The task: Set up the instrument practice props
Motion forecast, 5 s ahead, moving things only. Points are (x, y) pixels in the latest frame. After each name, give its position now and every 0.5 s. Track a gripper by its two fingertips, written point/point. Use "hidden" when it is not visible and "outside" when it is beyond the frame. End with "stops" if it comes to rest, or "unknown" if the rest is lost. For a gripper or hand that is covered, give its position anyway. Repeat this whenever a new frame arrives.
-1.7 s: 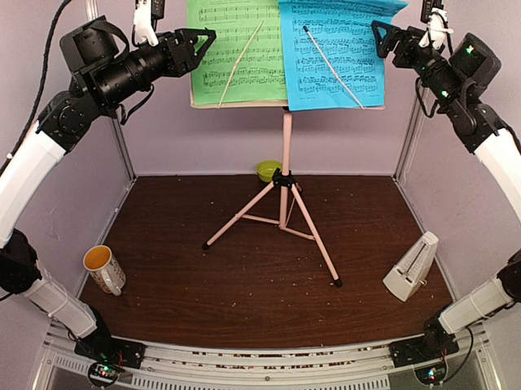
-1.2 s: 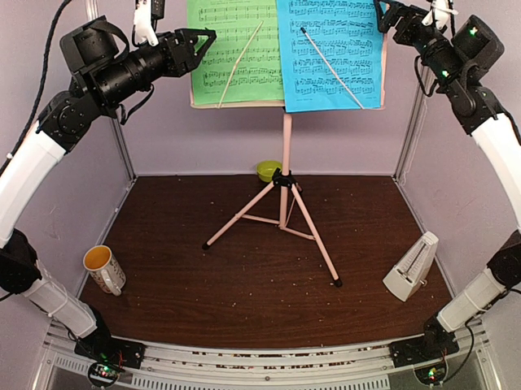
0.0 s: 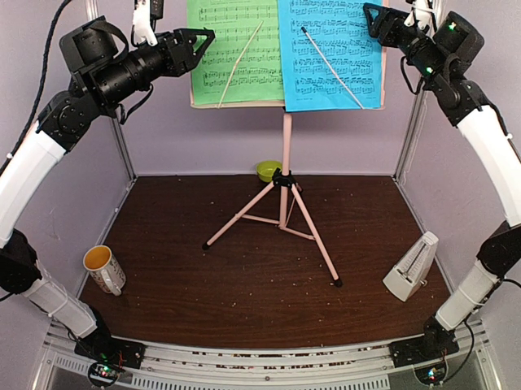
white metronome: (411, 268) (411, 268) (411, 268) (411, 268) (411, 268) (411, 268) (411, 268) (411, 268) (411, 268) (411, 268) (401, 267)
clear plastic metronome cover: (415, 261) (415, 261) (415, 261) (415, 261) (415, 261) (415, 261) (415, 261) (415, 261) (415, 261) (415, 261) (405, 259)
left gripper: (214, 35)/(212, 32) (212, 35)/(210, 32) (210, 35)/(208, 32) (205, 40)/(203, 35) (187, 62)/(184, 58) (170, 92)/(167, 88) (175, 128)/(172, 125) (174, 132)/(172, 129) stops
right gripper: (364, 7)/(366, 3) (373, 8)/(376, 4) (381, 9)/(383, 4) (378, 8)/(381, 4) (395, 29)/(397, 25) (413, 71)/(417, 63) (413, 176)/(423, 154) (415, 211)/(432, 211) (413, 229)/(432, 234) (411, 241)/(432, 251) (400, 243)/(421, 251)

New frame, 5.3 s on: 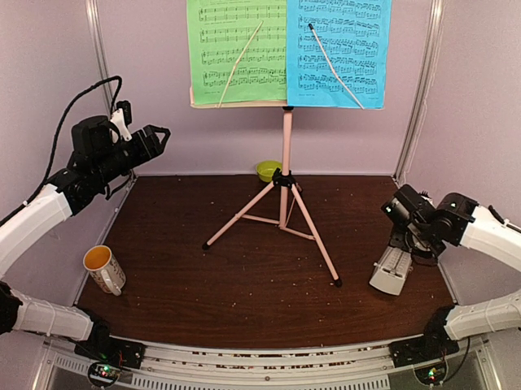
white metronome: (393, 266) (379, 262) (367, 270) (326, 269) (286, 268) (279, 268) (279, 270) (279, 270) (280, 269) (280, 266) (281, 264)
clear plastic metronome cover: (397, 258) (384, 255) (373, 264) (334, 265) (294, 266) (288, 265) (288, 266) (288, 266) (289, 265) (287, 261) (282, 258)
left gripper: (170, 133)/(168, 130) (172, 134)/(169, 131) (174, 136)/(172, 133) (189, 182)/(186, 175) (215, 255)/(208, 239) (243, 285)/(232, 257) (258, 293)/(250, 263) (263, 288)/(257, 264) (261, 289)/(256, 265) (252, 280)/(245, 254) (245, 261)/(229, 235)
right gripper: (392, 245)/(414, 250) (375, 246)/(398, 250) (366, 260)/(377, 246) (324, 262)/(330, 246) (283, 265)/(279, 247) (277, 262)/(274, 246) (276, 263)/(273, 246) (276, 262)/(273, 245) (277, 261)/(274, 244) (275, 255)/(279, 243) (268, 246)/(287, 245)

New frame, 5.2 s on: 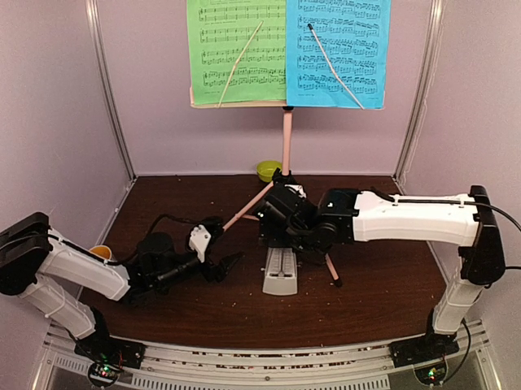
white metronome: (281, 263) (281, 263) (281, 263) (281, 263) (278, 264) (269, 267) (269, 266) (268, 254) (268, 243) (268, 235) (270, 236)
left gripper: (243, 254)/(223, 228) (271, 257)/(250, 224) (295, 246)/(271, 221) (300, 247)/(276, 232) (295, 249)/(269, 237) (288, 255)/(262, 240) (288, 252)/(262, 238) (285, 240)/(261, 226) (283, 229)/(260, 214) (281, 221)/(259, 206) (284, 223)/(261, 207)
right gripper: (265, 243)/(290, 245) (289, 230)/(291, 217) (322, 212)/(323, 205) (326, 210)/(327, 205) (324, 213)/(325, 208) (321, 215)/(322, 210) (318, 222)/(319, 217) (308, 232)/(309, 227) (298, 241)/(299, 236) (291, 248)/(292, 243) (290, 246)/(291, 242)

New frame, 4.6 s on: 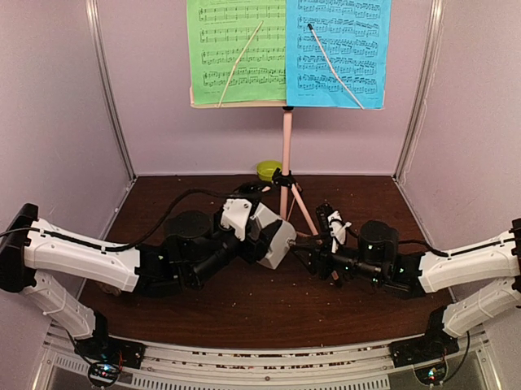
white metronome: (268, 235) (270, 236) (268, 231) (267, 226) (266, 225) (265, 229) (265, 231) (268, 245) (269, 253) (270, 260) (271, 264)
left gripper: (281, 221)/(259, 206) (284, 223)/(261, 207) (279, 222)/(255, 205) (278, 224)/(250, 209) (279, 229)/(248, 214) (280, 233)/(251, 216) (279, 218)/(258, 204) (286, 230)/(263, 215) (289, 237)/(265, 222) (292, 243)/(266, 229) (287, 246)/(265, 229)
right gripper: (291, 248)/(292, 243) (290, 246)/(291, 241) (291, 240)/(292, 235) (292, 236)/(293, 231) (292, 236)/(292, 232) (291, 240)/(291, 236) (309, 227)/(311, 222) (308, 229)/(309, 224) (306, 227)/(307, 222) (304, 225)/(305, 220) (298, 218)/(300, 213)

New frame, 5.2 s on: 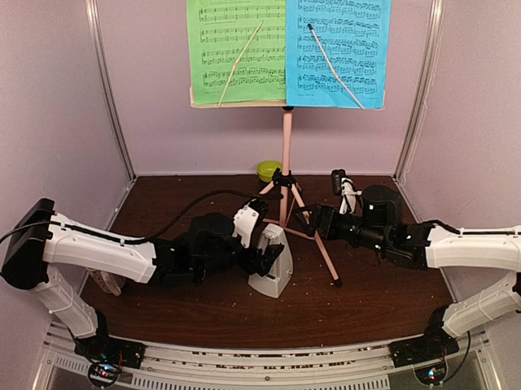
clear plastic metronome cover: (266, 258) (266, 258) (261, 258) (260, 258) (260, 258) (260, 258) (259, 258) (252, 256) (213, 248) (176, 243) (169, 245)
left gripper: (283, 246)/(264, 227) (288, 248)/(267, 230) (280, 252)/(265, 228) (272, 250)/(257, 229) (271, 243)/(257, 230) (272, 240)/(260, 231) (269, 242)/(259, 234) (259, 244)/(251, 237) (221, 231)/(214, 224) (184, 222)/(175, 219) (178, 226)/(168, 225)
right gripper: (295, 214)/(296, 209) (288, 219)/(290, 214) (286, 221)/(288, 217) (280, 225)/(282, 220) (272, 227)/(275, 222) (269, 227)/(272, 222) stops

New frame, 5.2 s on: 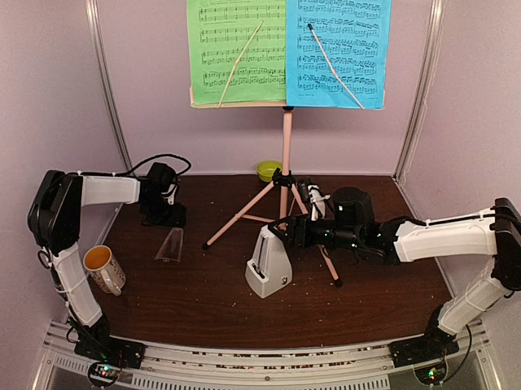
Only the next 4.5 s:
left gripper: (182, 227)/(171, 225) (201, 234)/(192, 229) (228, 247)/(219, 238) (242, 256)/(235, 246) (248, 261)/(243, 251) (252, 264)/(247, 256) (255, 261)/(250, 254) (256, 256)/(251, 251) stops
right gripper: (268, 227)/(271, 223) (275, 239)/(279, 235) (288, 257)/(291, 253) (290, 265)/(293, 261) (287, 265)/(290, 260) (288, 261)/(291, 256) (284, 260)/(287, 256) (272, 255)/(275, 251) (269, 246)/(271, 242) (270, 245)/(273, 241)

